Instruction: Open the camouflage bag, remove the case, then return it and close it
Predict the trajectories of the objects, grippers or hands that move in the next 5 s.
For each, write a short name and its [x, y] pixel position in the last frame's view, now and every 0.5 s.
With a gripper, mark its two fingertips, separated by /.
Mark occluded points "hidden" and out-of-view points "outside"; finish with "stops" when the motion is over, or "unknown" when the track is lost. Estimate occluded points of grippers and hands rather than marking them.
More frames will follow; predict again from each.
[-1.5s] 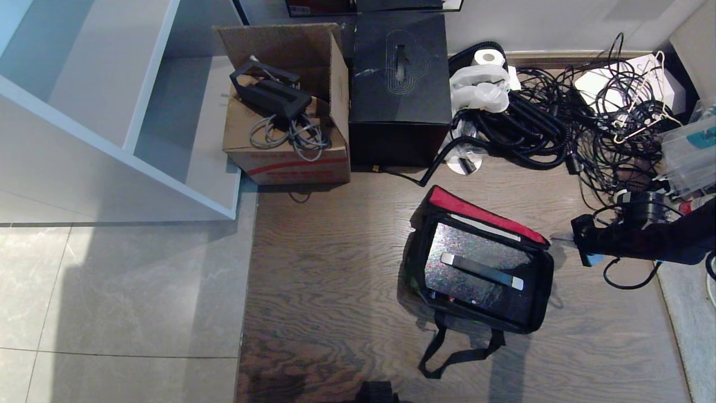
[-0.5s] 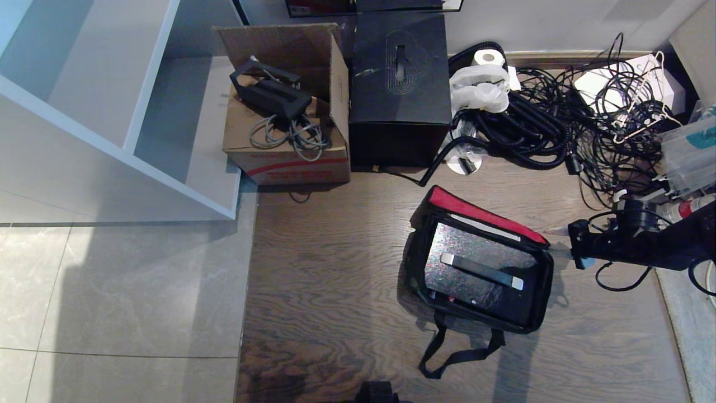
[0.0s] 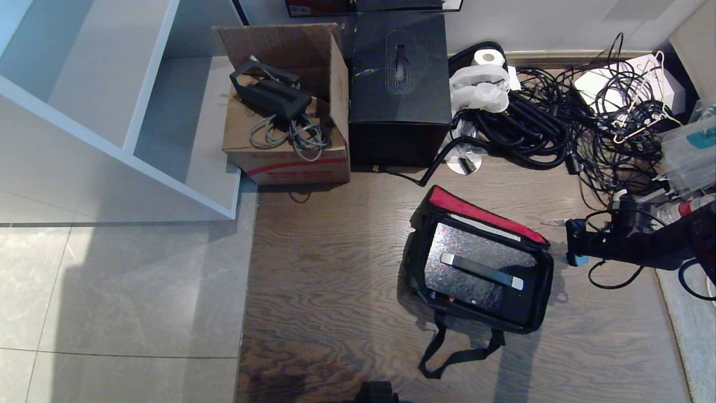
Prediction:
camouflage bag: [479, 263] [479, 263] [479, 262] [479, 262] [484, 255] [489, 249] [489, 252] [480, 269] stops
robot's right gripper: [547, 223]/[550, 253] [543, 216]/[542, 249] [541, 223]/[540, 235] [542, 223]/[542, 224] [555, 221]/[555, 222] [561, 235]/[562, 236] [564, 281]/[565, 282] [570, 321]/[582, 322] [595, 334]/[622, 336] [654, 343]/[680, 338] [705, 368]/[707, 368]

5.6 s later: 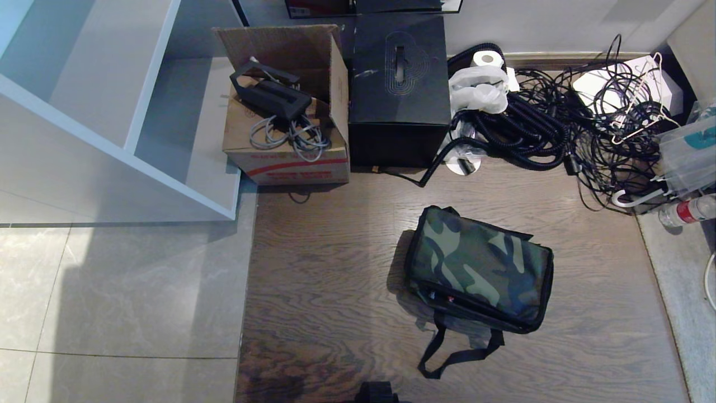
camouflage bag: [480, 270] [480, 270] [480, 270] [479, 271] [477, 273] [472, 286] [467, 299] [463, 313] [461, 328] [459, 342] [457, 356]

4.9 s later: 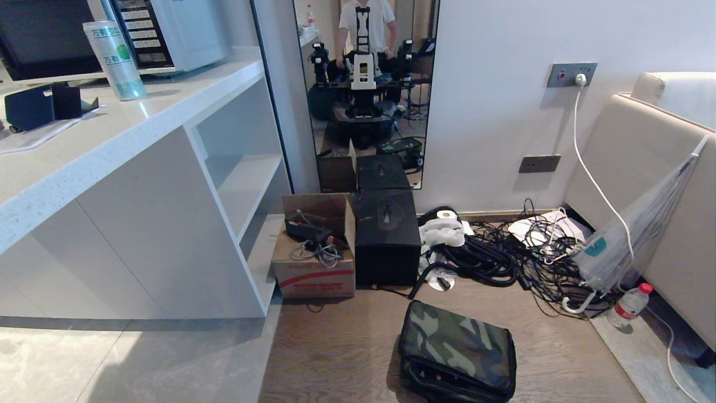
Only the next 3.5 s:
camouflage bag: [458, 354] [456, 368] [456, 377] [461, 384] [466, 391] stops

